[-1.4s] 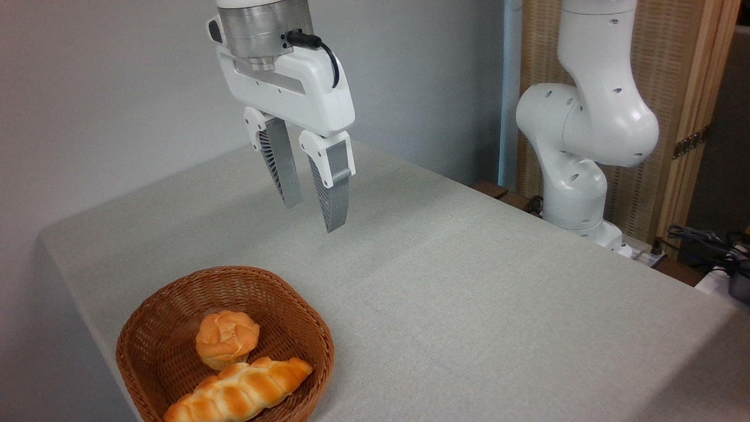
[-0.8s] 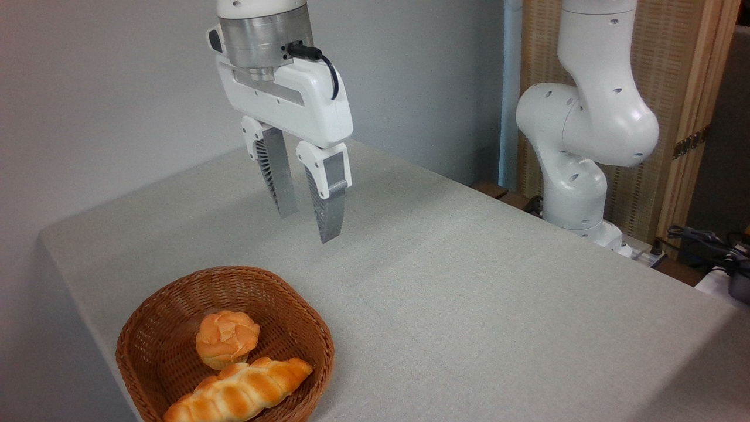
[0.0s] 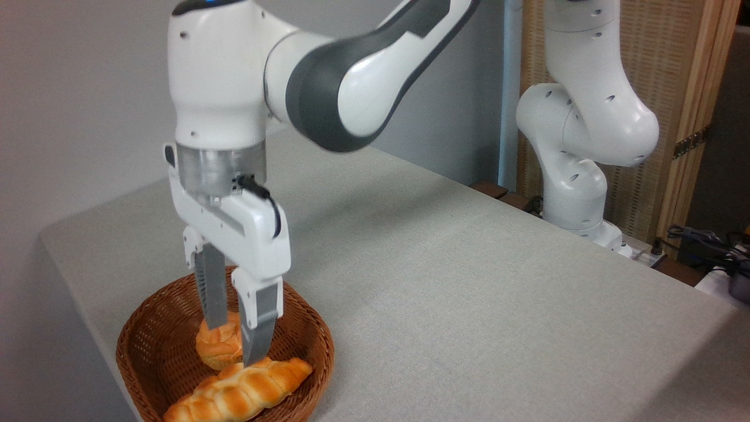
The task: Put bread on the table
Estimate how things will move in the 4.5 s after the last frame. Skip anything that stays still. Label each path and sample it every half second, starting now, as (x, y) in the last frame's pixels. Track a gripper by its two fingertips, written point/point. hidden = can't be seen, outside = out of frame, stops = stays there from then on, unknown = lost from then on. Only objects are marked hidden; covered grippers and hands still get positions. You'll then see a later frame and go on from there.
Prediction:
long braided bread: (238, 392) (238, 392) (238, 392) (230, 386) (272, 267) (356, 220) (347, 239) (347, 257) stops
robot gripper: (217, 326)/(254, 363) (213, 376)/(246, 417) (214, 386)/(240, 420) (205, 376)/(227, 404) (251, 257)/(273, 275) (334, 220)/(353, 232) (328, 243)/(347, 254) (306, 226)/(336, 247) (278, 196)/(323, 218) (274, 195)/(318, 219)

